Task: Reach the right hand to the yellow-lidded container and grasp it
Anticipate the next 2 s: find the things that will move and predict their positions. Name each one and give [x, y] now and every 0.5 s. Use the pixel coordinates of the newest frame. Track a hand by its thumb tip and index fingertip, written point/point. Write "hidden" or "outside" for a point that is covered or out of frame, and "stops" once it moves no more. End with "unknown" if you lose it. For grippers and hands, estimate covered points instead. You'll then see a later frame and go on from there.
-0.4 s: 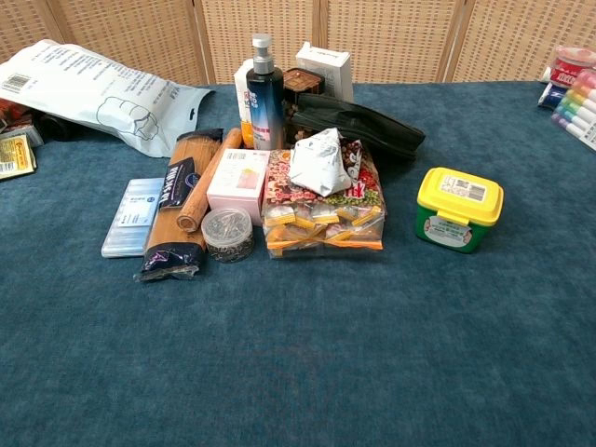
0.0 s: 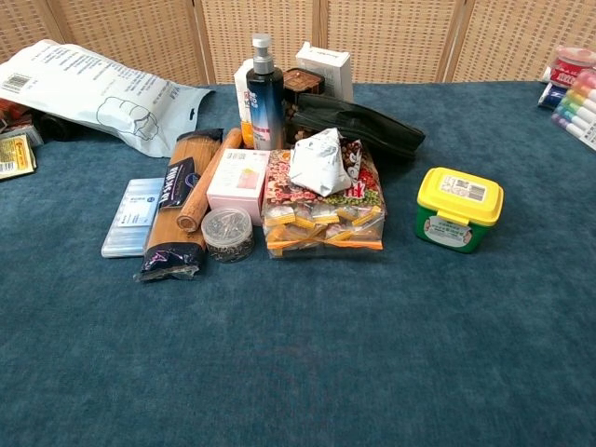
right five-fingered robot hand: outside outside [484, 239]/[462, 138] [449, 242]/[435, 156] [443, 233]/[438, 168]

